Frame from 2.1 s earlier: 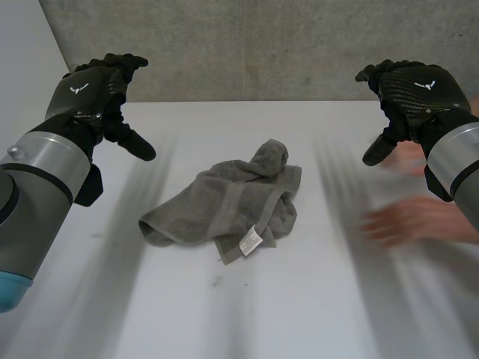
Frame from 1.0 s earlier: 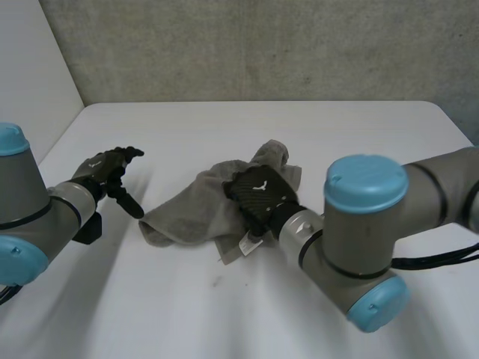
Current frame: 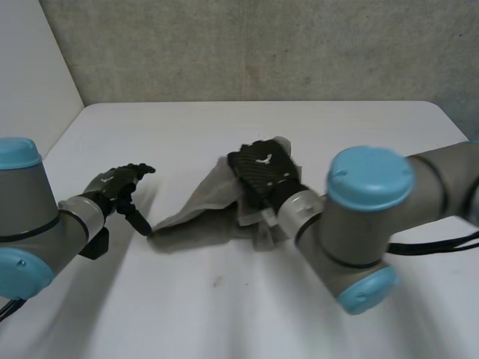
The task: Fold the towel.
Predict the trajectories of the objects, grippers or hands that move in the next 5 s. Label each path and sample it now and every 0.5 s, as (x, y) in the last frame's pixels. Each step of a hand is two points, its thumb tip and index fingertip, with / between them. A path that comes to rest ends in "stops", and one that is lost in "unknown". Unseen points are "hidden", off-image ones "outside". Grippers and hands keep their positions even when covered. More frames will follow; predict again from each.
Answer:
gray towel: (231, 200) (260, 200) (286, 194) (271, 163) (263, 135) (262, 123) (263, 142) (272, 186) (273, 191) (276, 189) (278, 187)
left robot hand: (148, 232)/(153, 171) (194, 249)/(212, 186) (204, 237)/(220, 193) (174, 128)/(180, 105) (162, 46)/(170, 24) (168, 94)/(178, 75) (179, 150)/(190, 132) (201, 186)/(213, 169) (209, 184)/(218, 168) (212, 195)/(220, 179) (215, 212)/(223, 196)
right robot hand: (251, 202)/(236, 175) (320, 206)/(306, 182) (368, 190)/(357, 168) (400, 119)/(390, 93) (391, 61)/(379, 35) (362, 92)/(351, 68) (345, 155)/(328, 119) (327, 223)/(300, 167) (301, 241)/(287, 197) (340, 225)/(330, 196) (394, 204)/(386, 188)

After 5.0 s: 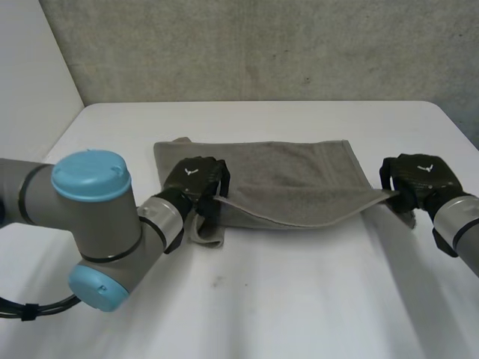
gray towel: (278, 187) (322, 159) (320, 160) (323, 158) (303, 161) (274, 150) (245, 140) (241, 150) (243, 164) (245, 179) (248, 180)
left robot hand: (215, 212)/(223, 196) (234, 245)/(243, 204) (226, 234)/(231, 199) (182, 201)/(177, 177) (141, 167)/(142, 139) (107, 130)/(114, 103) (73, 93)/(86, 67) (87, 125)/(101, 102) (114, 174)/(126, 155) (141, 224)/(151, 208) (150, 235)/(159, 218)
right robot hand: (394, 204)/(386, 188) (429, 96)/(420, 76) (411, 83)/(398, 60) (429, 87)/(423, 63) (437, 101)/(431, 80) (448, 86)/(441, 61) (458, 72)/(451, 43) (441, 109)/(433, 83) (418, 158)/(409, 136) (394, 208)/(384, 190) (402, 201)/(396, 185)

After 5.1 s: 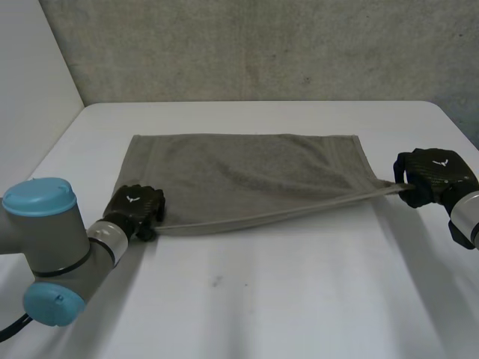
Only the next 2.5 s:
gray towel: (249, 179) (251, 186) (254, 193) (258, 196) (262, 198) (264, 200)
left robot hand: (151, 236)/(159, 218) (126, 245)/(137, 227) (101, 254)/(114, 236) (117, 224)/(130, 202) (133, 194)/(147, 168) (142, 176)/(156, 148)
right robot hand: (406, 197)/(400, 182) (412, 209)/(403, 193) (418, 221)/(407, 204) (409, 204)/(397, 181) (399, 187)/(386, 157) (393, 177)/(380, 143)

